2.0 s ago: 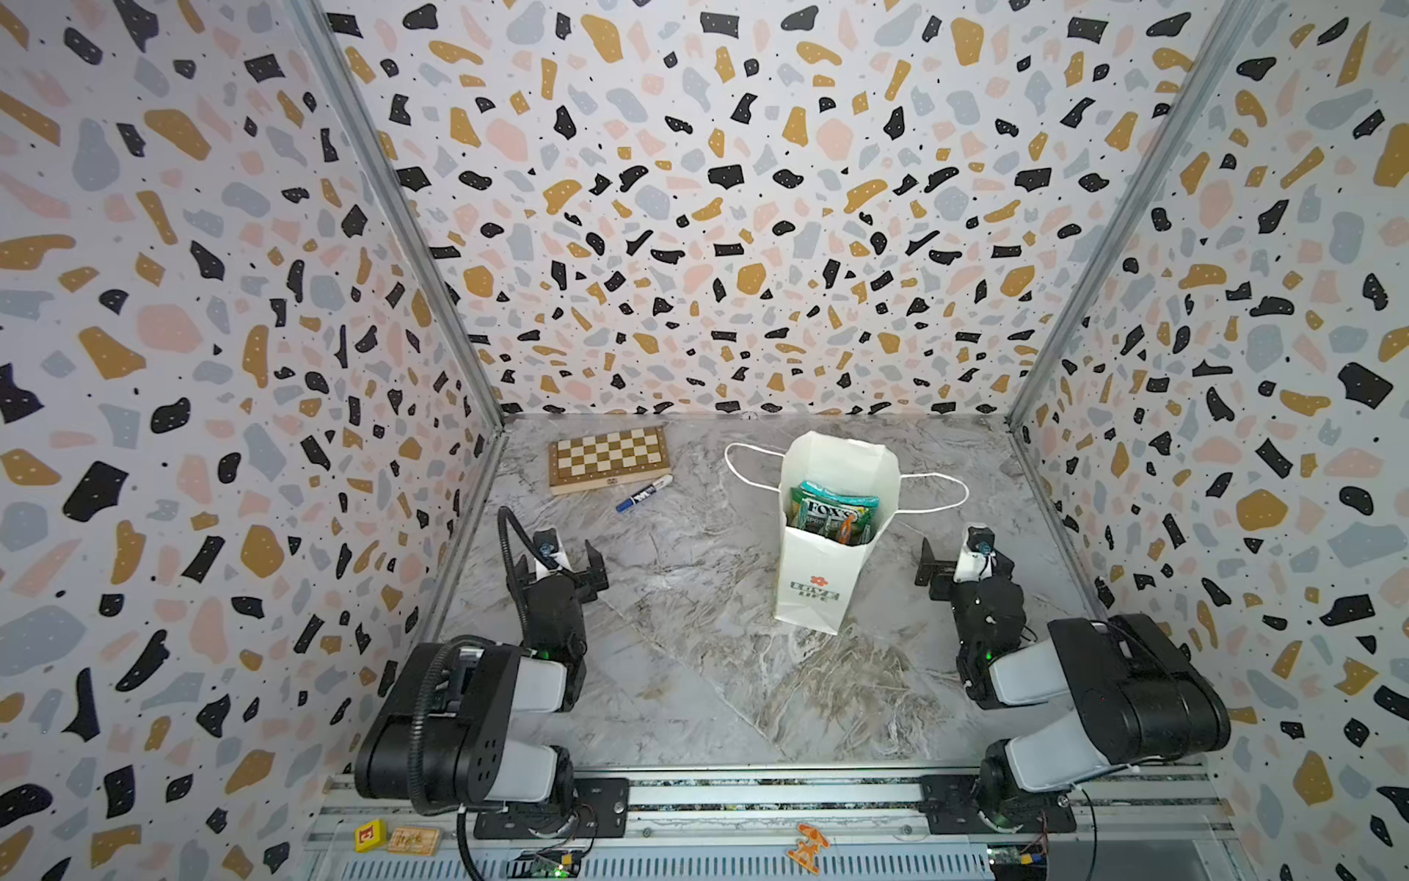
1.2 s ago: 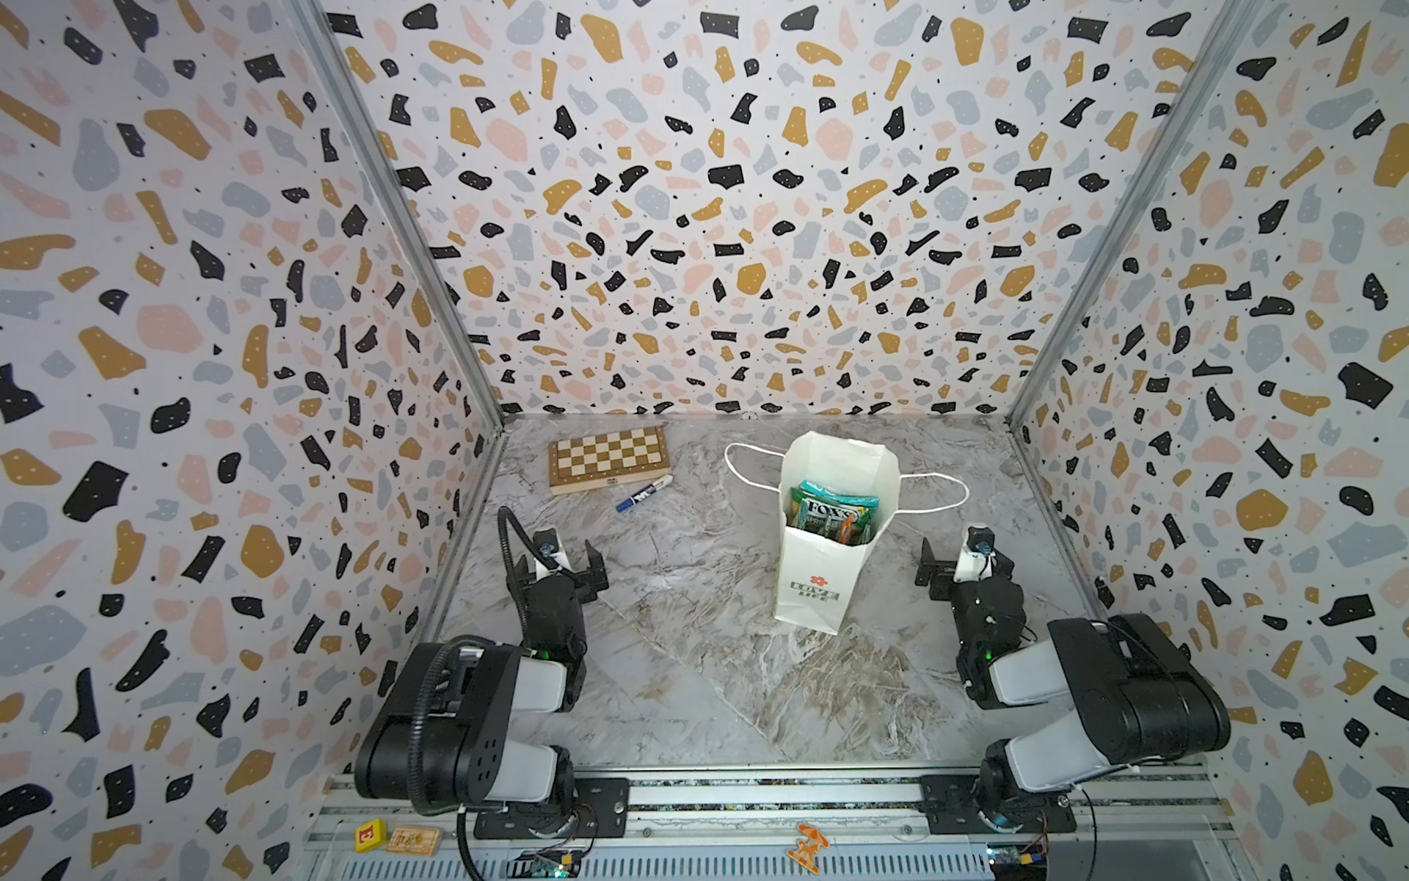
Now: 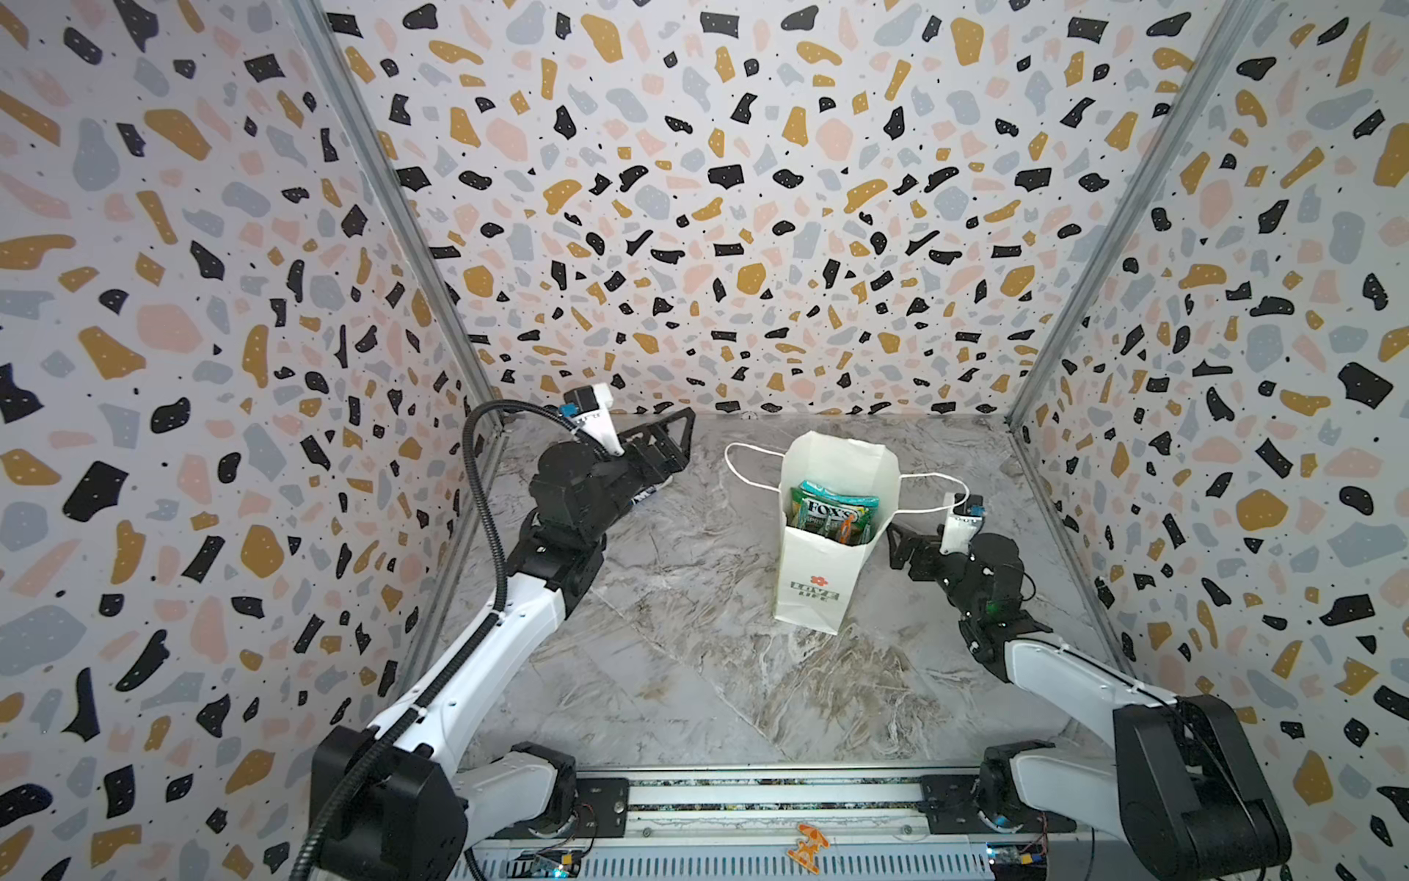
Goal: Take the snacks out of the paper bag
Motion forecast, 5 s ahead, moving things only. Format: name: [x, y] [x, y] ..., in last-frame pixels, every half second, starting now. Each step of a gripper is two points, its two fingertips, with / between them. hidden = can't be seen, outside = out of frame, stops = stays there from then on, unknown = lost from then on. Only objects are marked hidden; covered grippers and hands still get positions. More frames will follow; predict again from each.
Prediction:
white paper bag: [830, 529] [830, 529] [830, 529] [828, 529] [810, 526] [755, 506] [720, 504] [723, 504] [726, 504] [737, 511] [747, 522]
green and yellow candy packet: [828, 524] [828, 524] [828, 524] [827, 525] [811, 521] [752, 499] [722, 495] [723, 503] [724, 512] [737, 525] [752, 539]
teal candy packet: [834, 513] [834, 513] [834, 513] [834, 513] [816, 508] [754, 489] [726, 488] [736, 492] [746, 497] [759, 513] [769, 528]
left gripper: [689, 410]/[685, 456] [746, 426]/[733, 463] [753, 441]/[743, 463] [751, 443]/[745, 453] [737, 429]/[732, 439] [705, 409]/[701, 421] [705, 402]/[700, 415] [728, 420]/[722, 432] [751, 437]/[744, 448] [769, 464]/[763, 475] [783, 494]/[777, 505]
right gripper: [892, 562]/[892, 524] [887, 571]/[885, 532] [887, 576]/[882, 536] [884, 581]/[878, 543] [860, 592]/[852, 557] [804, 595]/[789, 563] [767, 590]/[752, 561] [793, 602]/[782, 572] [818, 614]/[811, 582] [817, 614]/[807, 581] [797, 602]/[795, 574]

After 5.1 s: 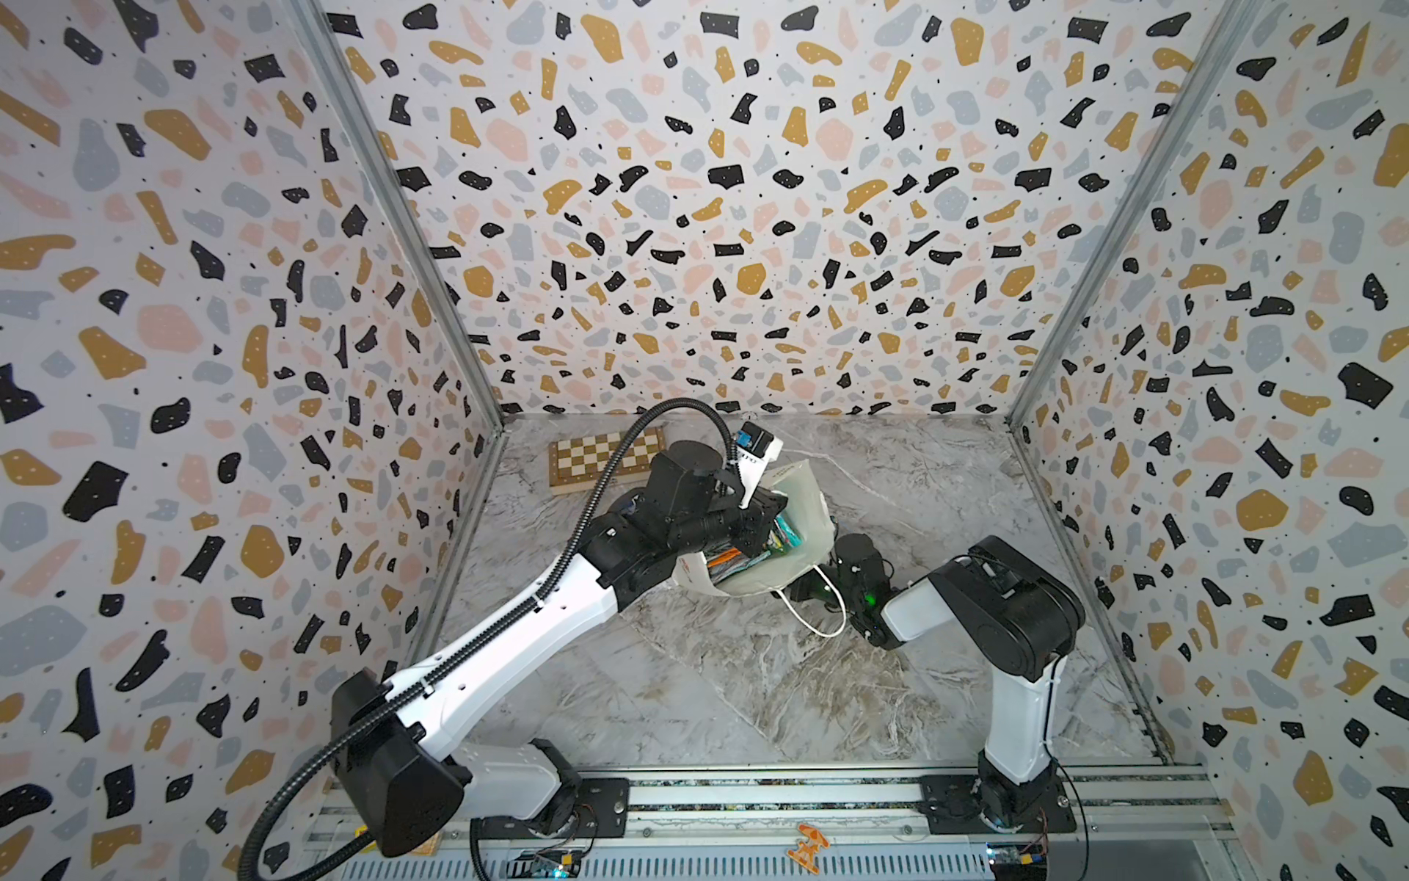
white paper bag: [748, 524] [751, 529] [757, 540] stops
right gripper: [793, 599]/[793, 573] [797, 588]/[806, 562] [841, 566]/[843, 531] [819, 568]/[828, 536] [797, 571]/[813, 542] [779, 572]/[800, 545] [777, 566]/[793, 542] [768, 557]/[779, 537] [765, 553]/[772, 539] [771, 548]/[775, 539] [790, 542]/[795, 533]

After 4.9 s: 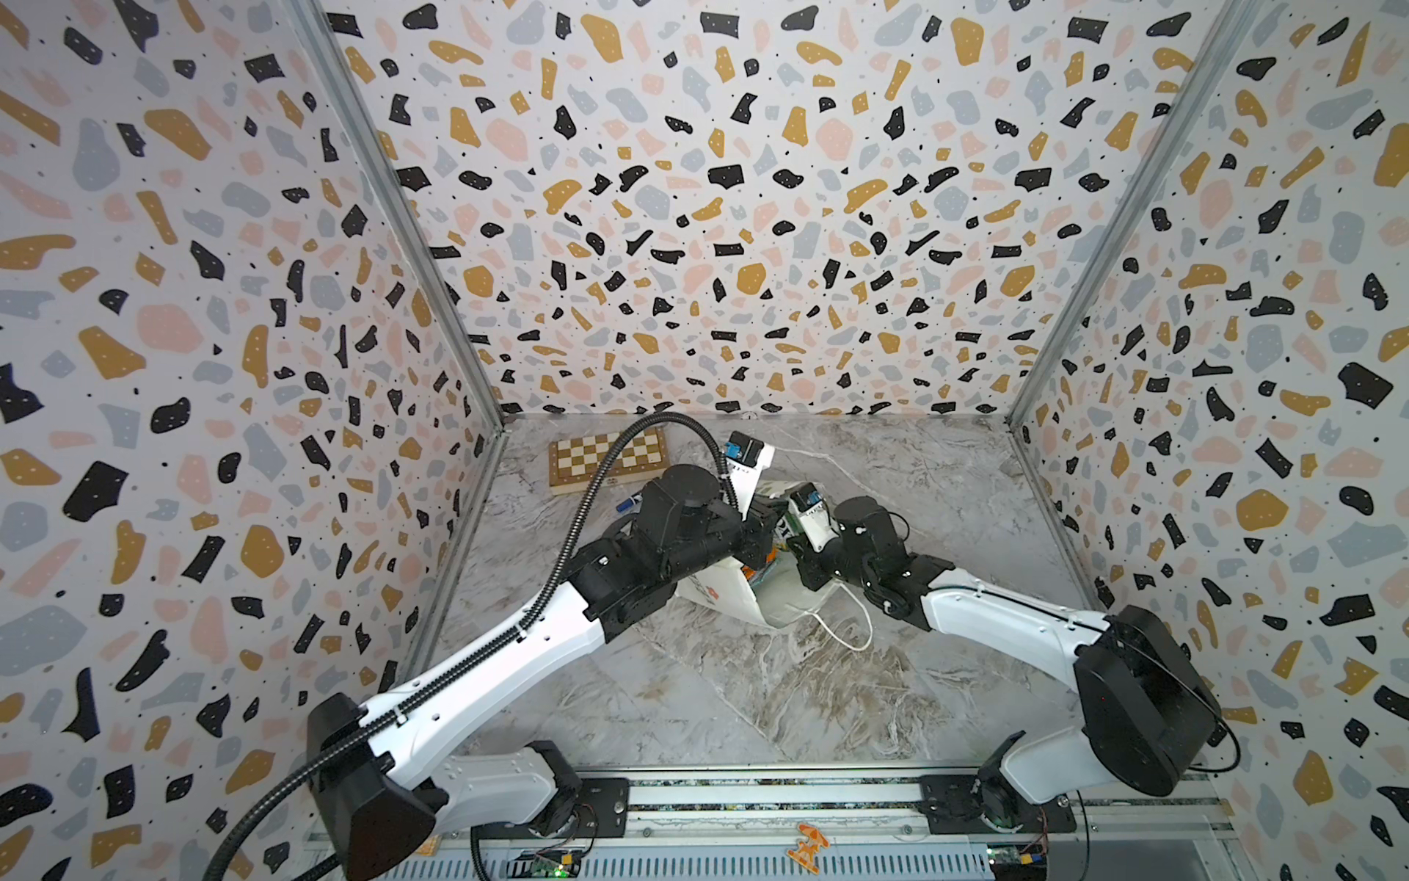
green and yellow candy packet: [773, 531] [797, 513] [832, 509] [905, 489] [903, 491] [886, 492] [892, 490] stops
right gripper: [786, 542]/[790, 533] [820, 541]/[825, 533] [870, 535]/[874, 526] [944, 509]/[949, 500] [933, 509]/[936, 500] [908, 509]/[911, 500] [906, 509]/[910, 500] [903, 512]/[918, 494] [904, 508]/[926, 485] [873, 502]/[901, 483] [807, 552]/[827, 522]

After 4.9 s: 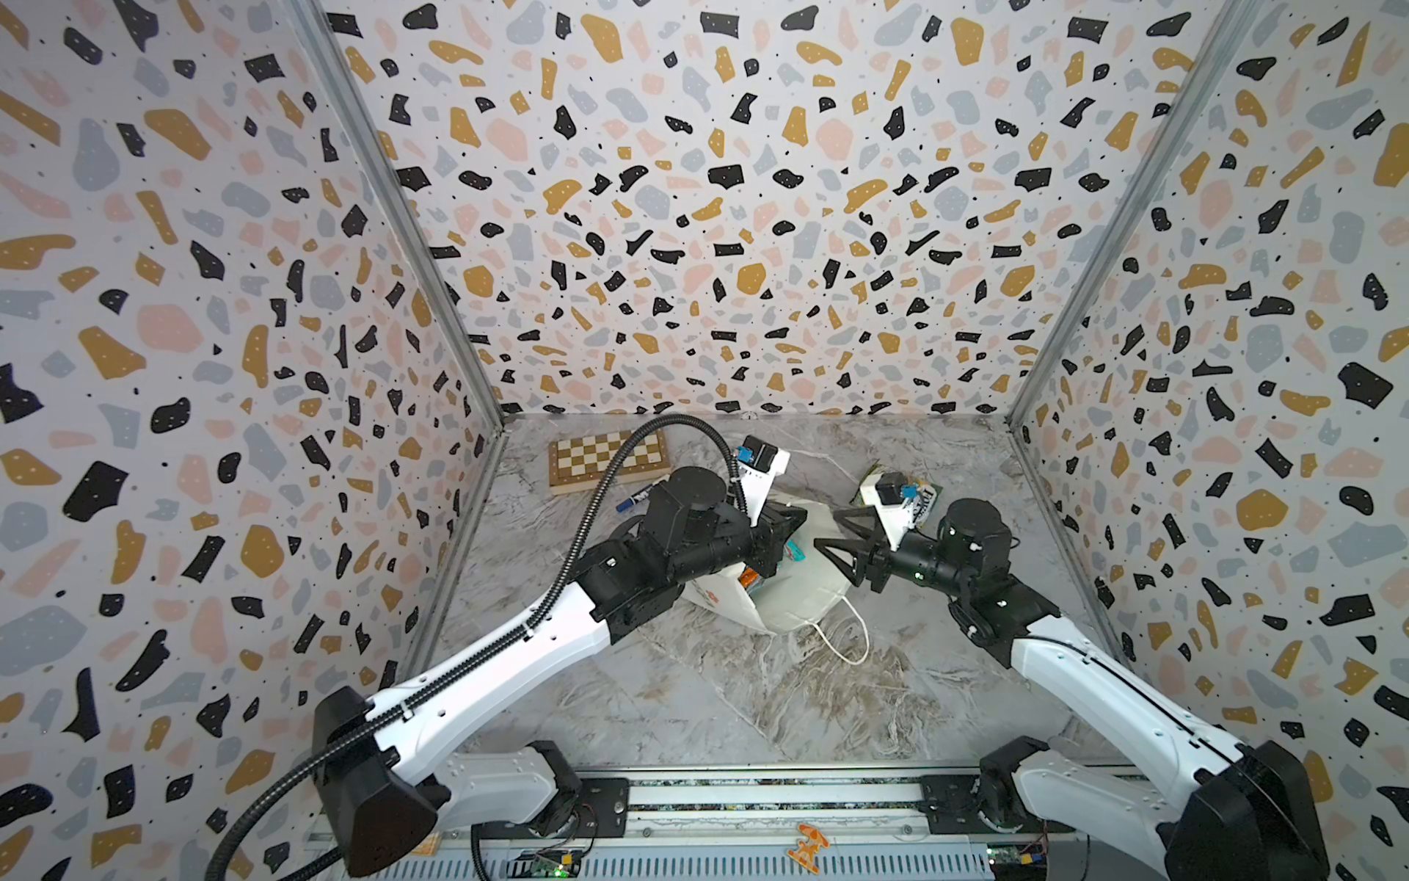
teal candy packet: [777, 551] [777, 551] [777, 552] hidden hidden hidden hidden [782, 544] [807, 529] [853, 507] [919, 483]
right gripper: [815, 544]/[834, 513] [787, 575]/[808, 544] [776, 576]/[795, 548] [770, 566]/[784, 543] [760, 557]/[769, 540] [752, 553]/[757, 543] [773, 551]/[777, 542] [804, 548]/[808, 540] [840, 541]/[845, 532] [895, 524]/[900, 515] [958, 502]/[964, 495]

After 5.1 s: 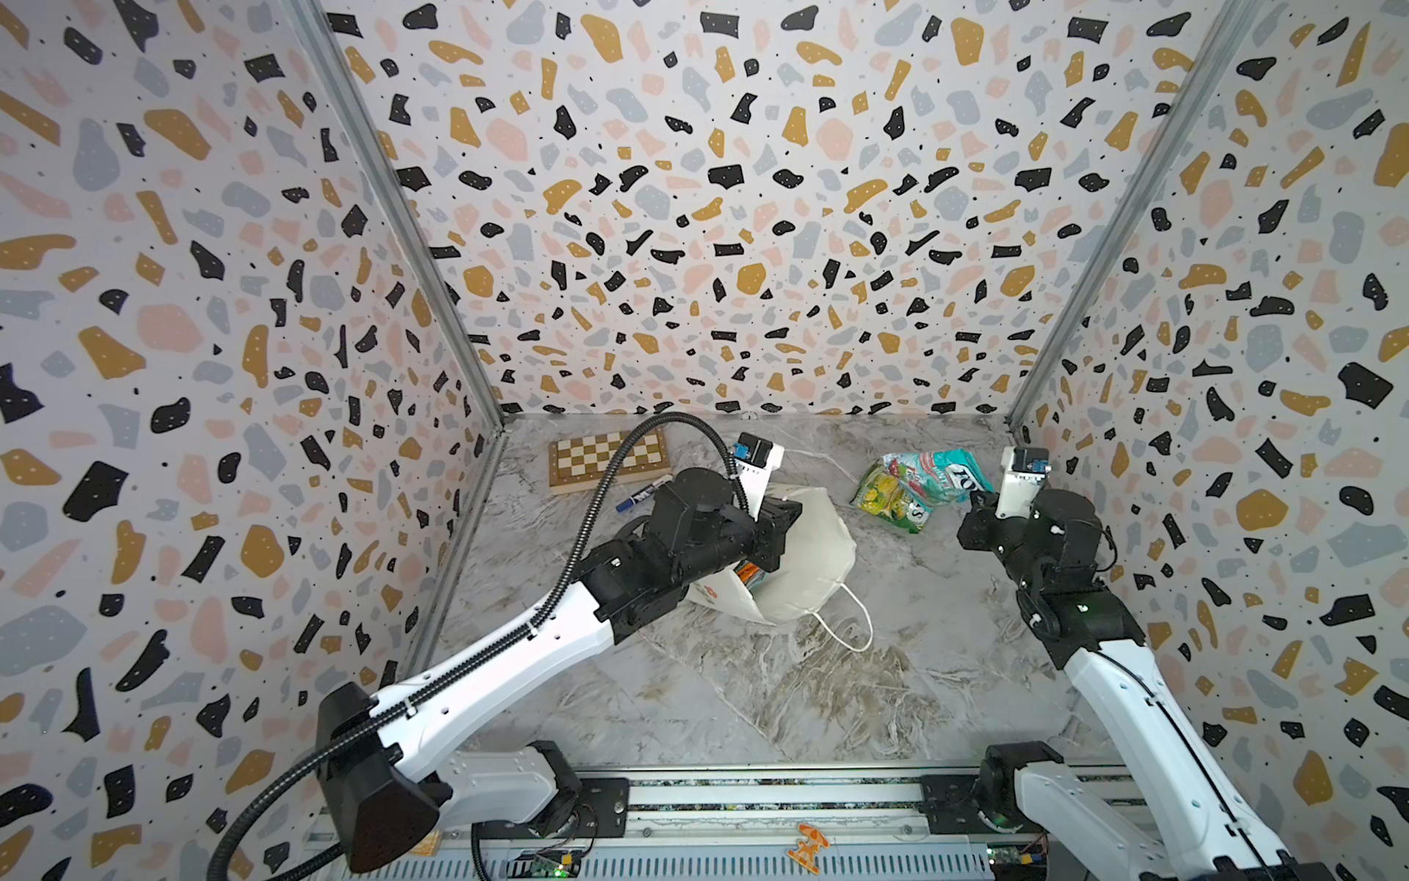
teal candy packet: [933, 478] [978, 488] [1000, 512] [985, 534] stops
right gripper: [971, 498]/[977, 491] [997, 516]/[1003, 509] [995, 544]/[1002, 536] [980, 551]/[986, 542] [972, 549]/[979, 540] [966, 546]/[977, 533] [970, 545]/[989, 524] [965, 532]/[982, 510] [872, 520]/[899, 507] [797, 570]/[812, 544] [764, 587]/[779, 561]

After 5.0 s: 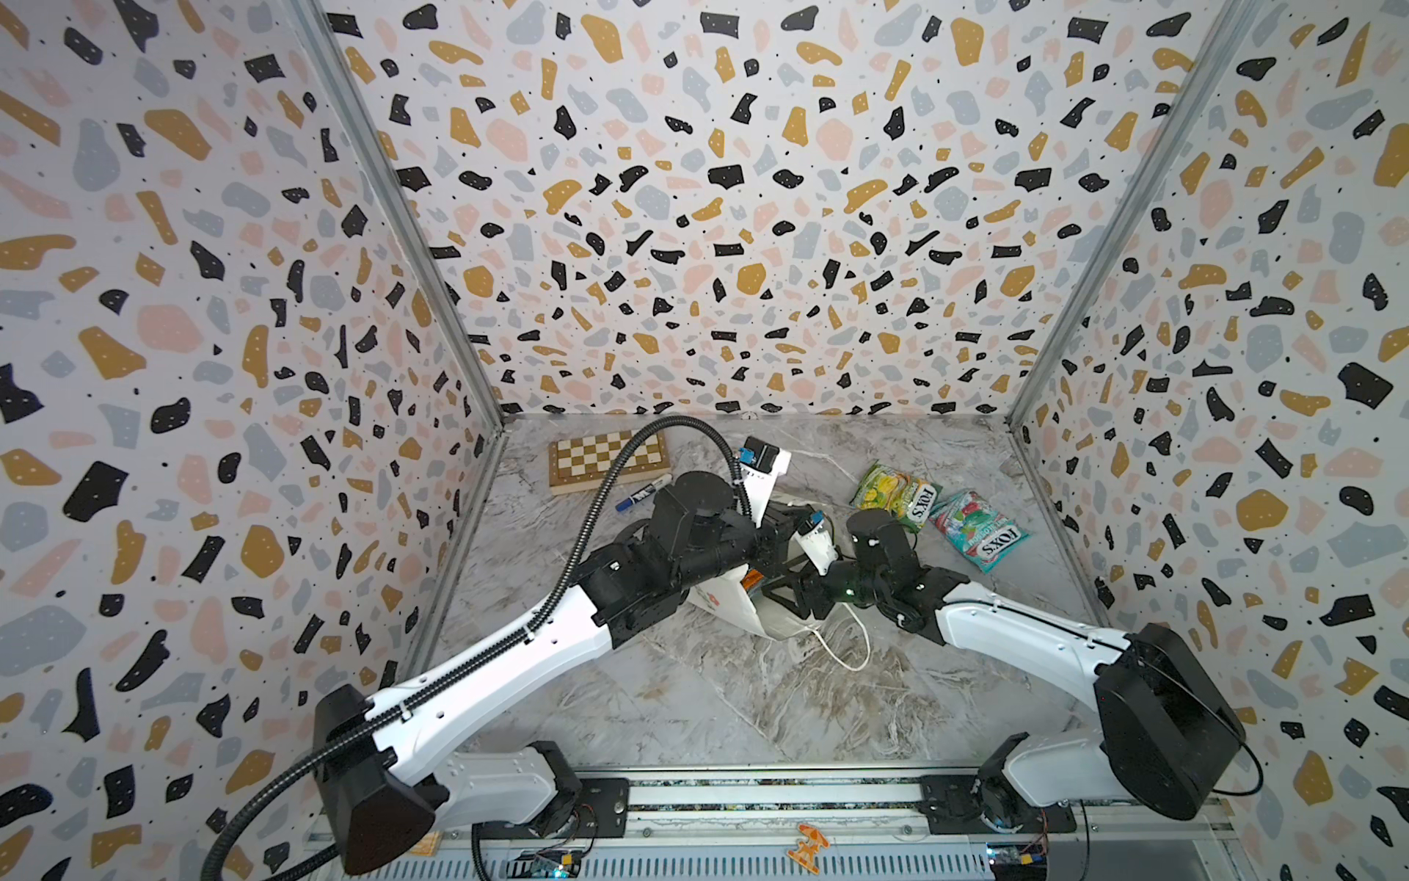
yellow candy packet: hidden hidden hidden hidden hidden hidden hidden [784, 566] [796, 563] [820, 554] [845, 535]
orange snack packet: [748, 577] [748, 579] [748, 581] [751, 584] hidden hidden hidden hidden hidden [777, 570] [773, 577]
left gripper: [810, 507]/[801, 518] [810, 509]/[801, 520] [812, 511]/[804, 522] [815, 515]/[806, 526] [815, 518]/[806, 529] [808, 515]/[799, 526] [792, 510]/[788, 521] [782, 506]/[779, 517] stops
right gripper: [762, 588]/[777, 562] [751, 573]/[768, 548] [746, 570]/[762, 548] [744, 568]/[755, 551] [744, 566]/[751, 555] [746, 564]/[748, 557] [764, 566]/[766, 557] [776, 566]/[778, 557] [794, 571]/[797, 562] [824, 561]/[828, 552] [843, 551]/[848, 542]

